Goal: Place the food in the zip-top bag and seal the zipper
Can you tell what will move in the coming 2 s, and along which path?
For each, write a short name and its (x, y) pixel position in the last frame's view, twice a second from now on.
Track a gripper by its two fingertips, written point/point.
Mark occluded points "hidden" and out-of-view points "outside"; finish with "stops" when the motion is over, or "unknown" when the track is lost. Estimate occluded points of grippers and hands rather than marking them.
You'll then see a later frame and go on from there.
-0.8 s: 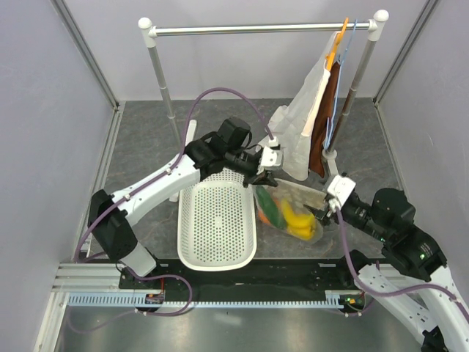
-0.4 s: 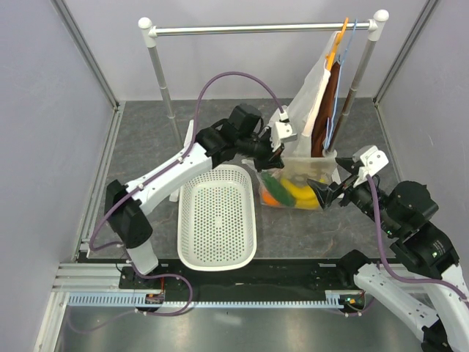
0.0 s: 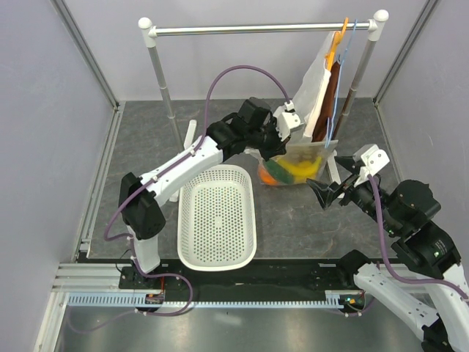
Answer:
clear dotted zip-top bag: (295, 164) (298, 195) (299, 216) (298, 220) (298, 220)
yellow bananas: (302, 168) (307, 190) (308, 203) (306, 207) (306, 208)
green cucumber: (278, 171) hidden (280, 221) stops
orange fruit: (269, 175) hidden (279, 193) stops
white cloth: (307, 106) (302, 114) (298, 119) stops
robot's left gripper: (286, 153)/(286, 153) (288, 216)/(288, 216) (285, 220)/(291, 240) (233, 157)/(245, 169) (176, 160)/(198, 171)
robot's right gripper: (308, 177)/(333, 157) (310, 179)/(335, 158) (311, 186)/(336, 165) (315, 192)/(341, 173) (323, 184)/(351, 175)

